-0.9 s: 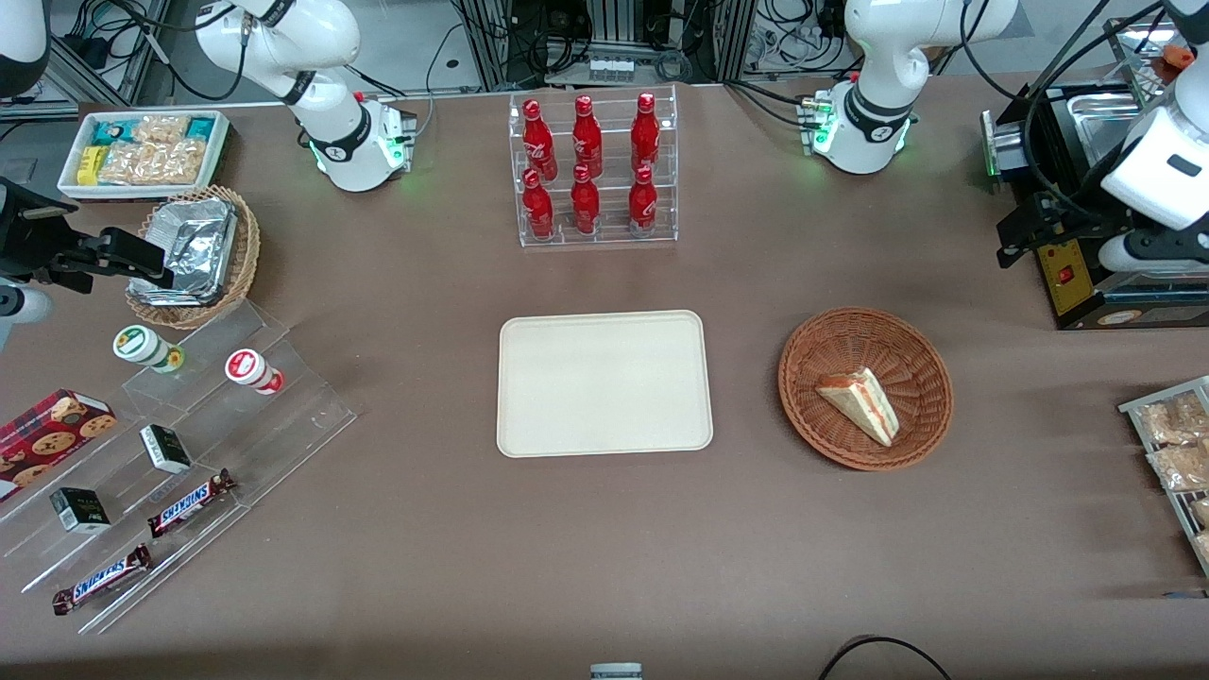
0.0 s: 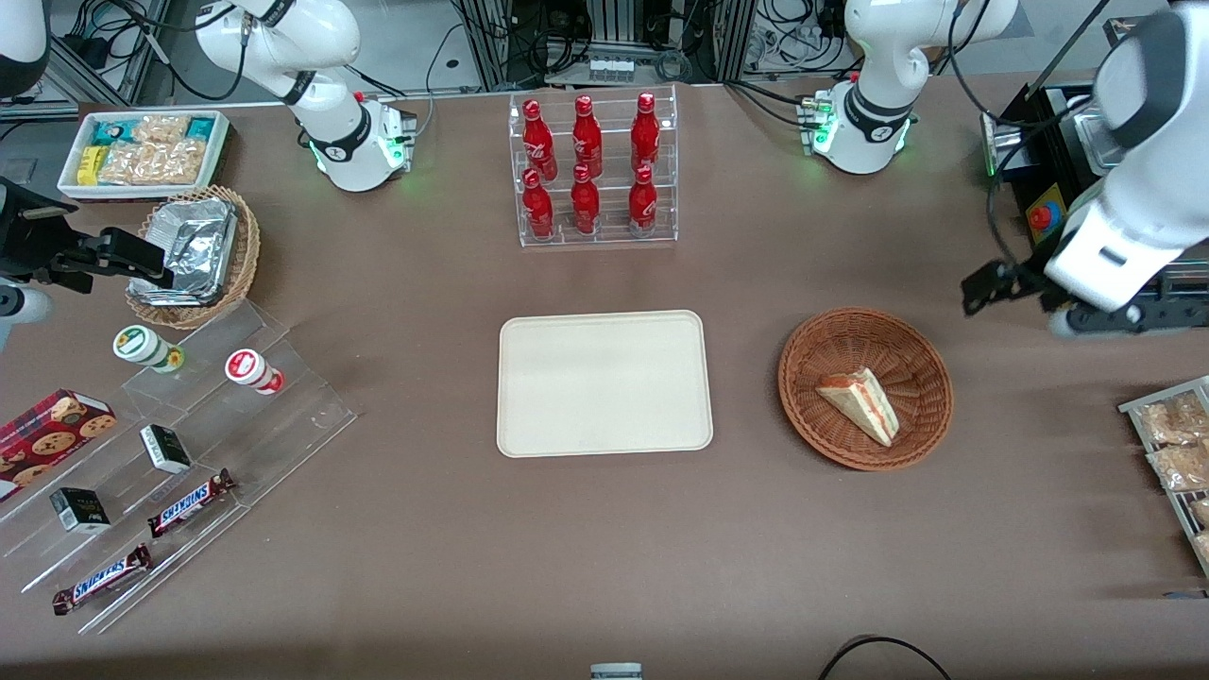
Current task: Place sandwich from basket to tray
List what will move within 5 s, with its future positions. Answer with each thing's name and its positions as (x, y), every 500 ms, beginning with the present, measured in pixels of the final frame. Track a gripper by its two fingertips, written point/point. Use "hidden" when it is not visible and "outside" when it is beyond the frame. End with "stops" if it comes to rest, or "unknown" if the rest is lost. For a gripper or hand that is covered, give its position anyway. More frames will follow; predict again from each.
triangular sandwich: (859, 404) (859, 404) (859, 404) (861, 406) (867, 407) (863, 399) (774, 387) (653, 382) (619, 386) (604, 385) (603, 383)
gripper: (968, 311)/(1038, 306) (896, 374)/(945, 351) (854, 385)/(895, 358) (840, 396)/(877, 370) (851, 397)/(865, 387) (873, 379)/(886, 372) (768, 354)/(777, 351) (646, 347)/(655, 348) (607, 361)/(616, 361) (599, 361)/(607, 361) (580, 367)/(621, 367)

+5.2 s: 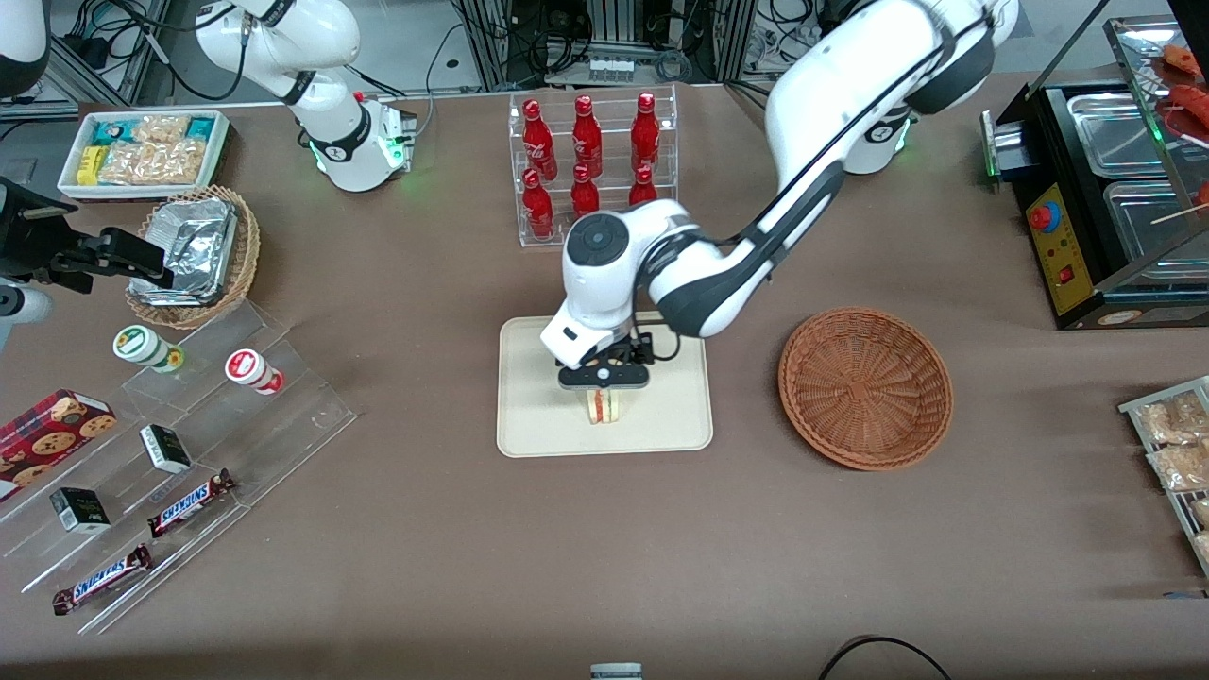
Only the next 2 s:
gripper: (581, 373)/(634, 371) (682, 386)/(745, 367) (776, 358)/(847, 339) (933, 317)/(1014, 309) (1044, 269)/(1127, 269)

